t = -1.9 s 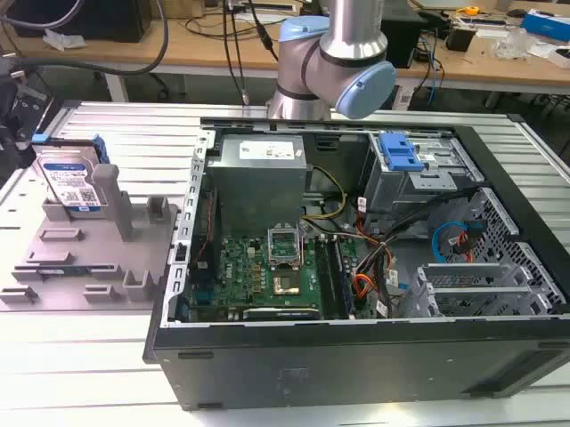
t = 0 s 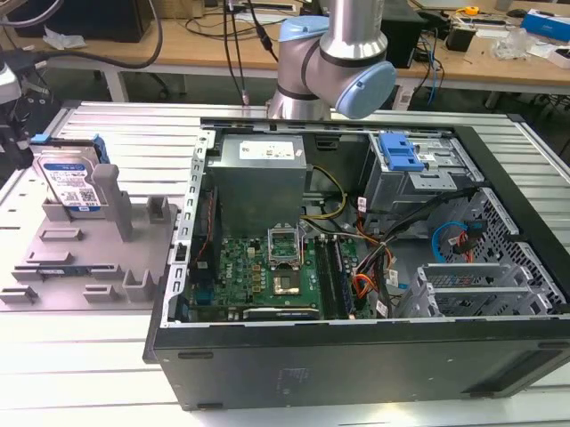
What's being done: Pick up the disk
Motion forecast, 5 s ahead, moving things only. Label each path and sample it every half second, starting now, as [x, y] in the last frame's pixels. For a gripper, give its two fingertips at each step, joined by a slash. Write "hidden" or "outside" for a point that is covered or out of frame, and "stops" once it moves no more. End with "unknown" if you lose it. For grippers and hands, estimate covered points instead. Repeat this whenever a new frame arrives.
black robot gripper: [28, 166]/[0, 160] [27, 168]/[6, 158] [23, 170]/[15, 156] [14, 174]/[35, 159] [11, 177]/[42, 160] [11, 178]/[41, 159] [11, 180]/[41, 159] [11, 181]/[40, 158] [14, 181]/[39, 158] [17, 181]/[38, 158] [21, 178]/[39, 156]

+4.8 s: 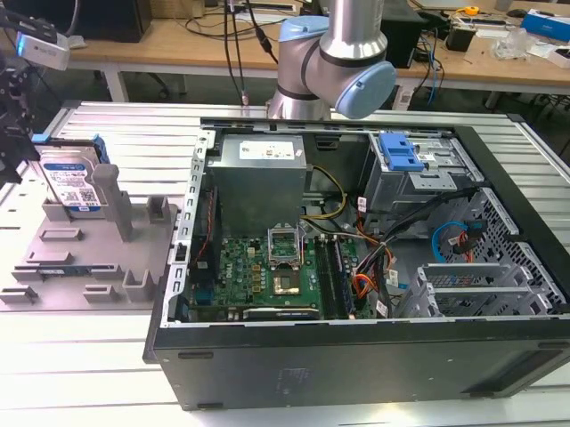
black robot gripper: [19, 181]/[37, 158] [24, 174]/[41, 152] [30, 163]/[47, 143] [40, 150]/[57, 131] [43, 142]/[61, 125] [39, 141]/[57, 124] [36, 144]/[52, 128] [35, 146]/[49, 131] [36, 147]/[48, 133] [37, 149]/[48, 136] [38, 152]/[48, 139]

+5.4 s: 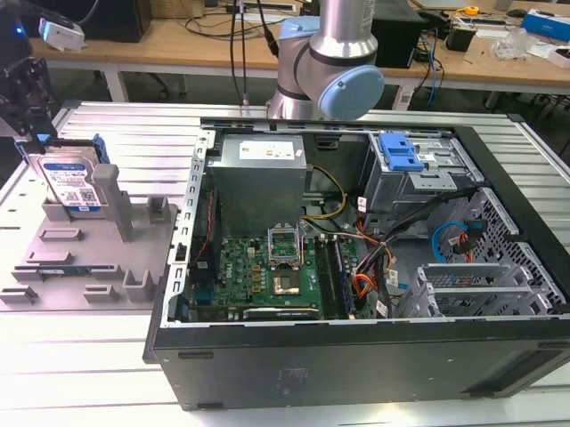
black robot gripper: [38, 154]/[48, 141] [39, 156]/[47, 145] [40, 158]/[47, 149] [41, 160]/[47, 151] [41, 162]/[47, 154] [43, 163]/[48, 156] [44, 165]/[48, 157] stops

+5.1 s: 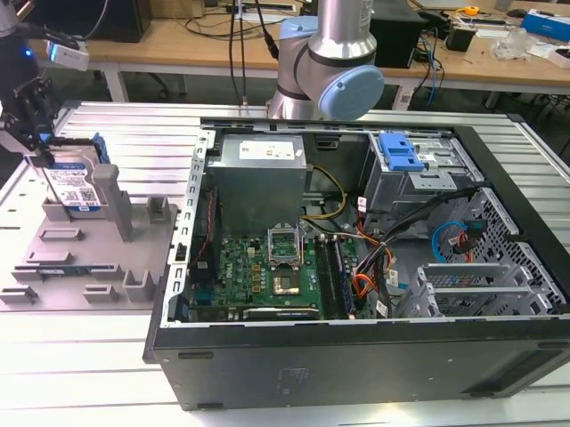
hard disk in blue caddy: [69, 177] [69, 177] [69, 177] [69, 177] [68, 176] [68, 175] [62, 164] [56, 152] [50, 139] [42, 123] [33, 103]
black robot gripper: [45, 167]/[49, 160] [45, 168]/[49, 161] [45, 168]/[49, 161] [45, 168]/[49, 161] [45, 167]/[49, 160] [45, 166]/[48, 159] [38, 153]/[41, 146] [30, 139]/[34, 132] [21, 123]/[25, 116] [12, 106]/[15, 99] [4, 82]/[6, 75]

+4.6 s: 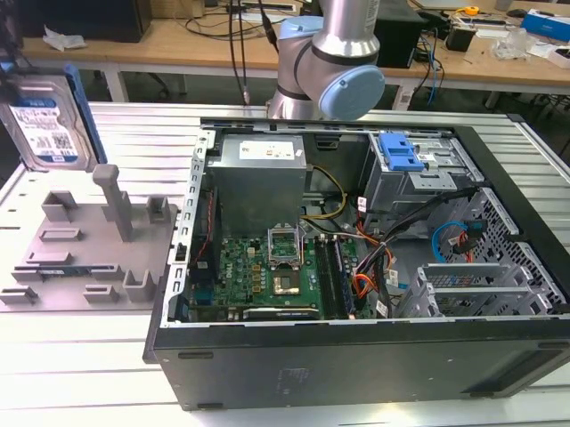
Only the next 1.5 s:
hard disk in blue caddy: [41, 120] [31, 98] [22, 81] [14, 65]
black robot gripper: [10, 102]/[13, 95] [3, 78]/[4, 70] [0, 57]/[0, 50] [0, 40]/[0, 33]

